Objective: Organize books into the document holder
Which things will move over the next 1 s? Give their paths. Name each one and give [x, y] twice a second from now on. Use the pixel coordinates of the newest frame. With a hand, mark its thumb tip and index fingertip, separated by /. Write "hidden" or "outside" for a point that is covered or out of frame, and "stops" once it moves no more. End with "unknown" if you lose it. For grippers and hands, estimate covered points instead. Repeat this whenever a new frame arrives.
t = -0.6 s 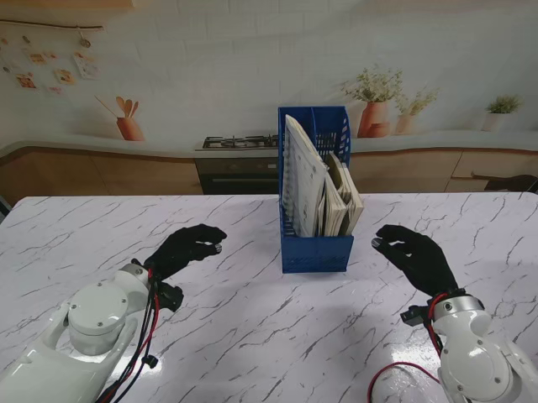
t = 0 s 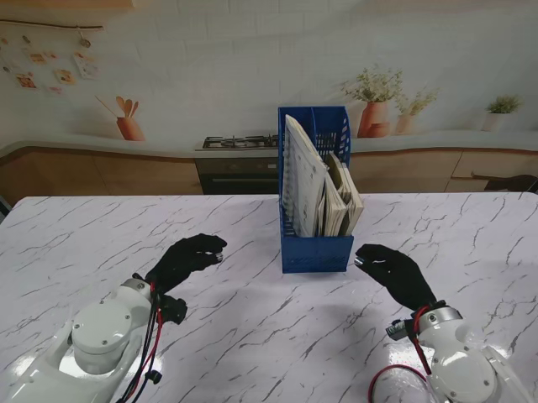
right black five-fingered robot hand: [356, 261]/[356, 253] [351, 260]/[350, 252] [345, 259]/[344, 250]

